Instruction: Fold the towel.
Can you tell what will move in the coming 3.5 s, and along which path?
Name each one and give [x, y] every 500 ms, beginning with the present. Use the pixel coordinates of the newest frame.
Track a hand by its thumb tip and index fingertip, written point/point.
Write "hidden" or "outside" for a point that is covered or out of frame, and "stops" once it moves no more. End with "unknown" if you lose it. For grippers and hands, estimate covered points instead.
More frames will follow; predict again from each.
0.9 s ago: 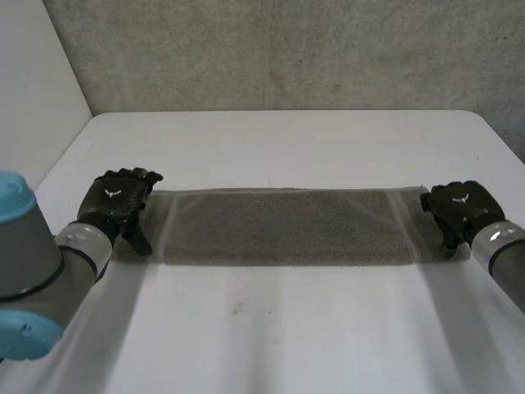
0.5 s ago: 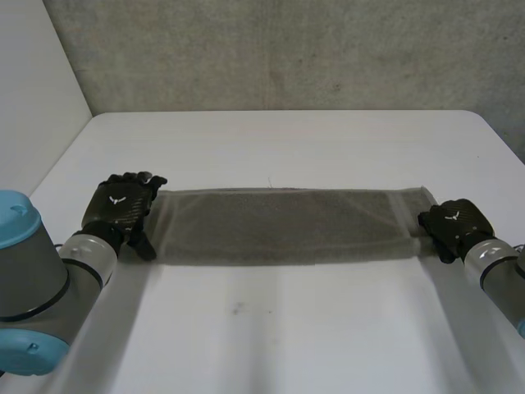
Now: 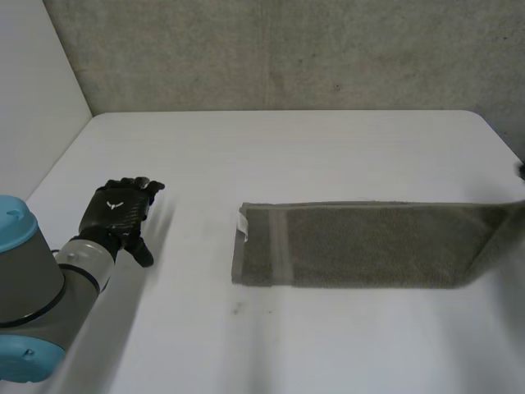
gray towel: [377, 244] [319, 241] [317, 241] [317, 241] [317, 241] [311, 243] [286, 247] [289, 247]
left robot hand: [149, 263]/[162, 186] [151, 265]/[165, 189] [155, 265]/[170, 188] [171, 260]/[187, 181] [190, 251]/[201, 171] [188, 252]/[199, 172] [185, 233]/[194, 149] [256, 252]/[258, 188]
right robot hand: outside [249, 273]/[229, 250] [283, 278]/[253, 236] [411, 281]/[387, 227] [404, 293]/[386, 245] [380, 220]/[368, 190] [276, 250]/[250, 212] [324, 270]/[301, 205]

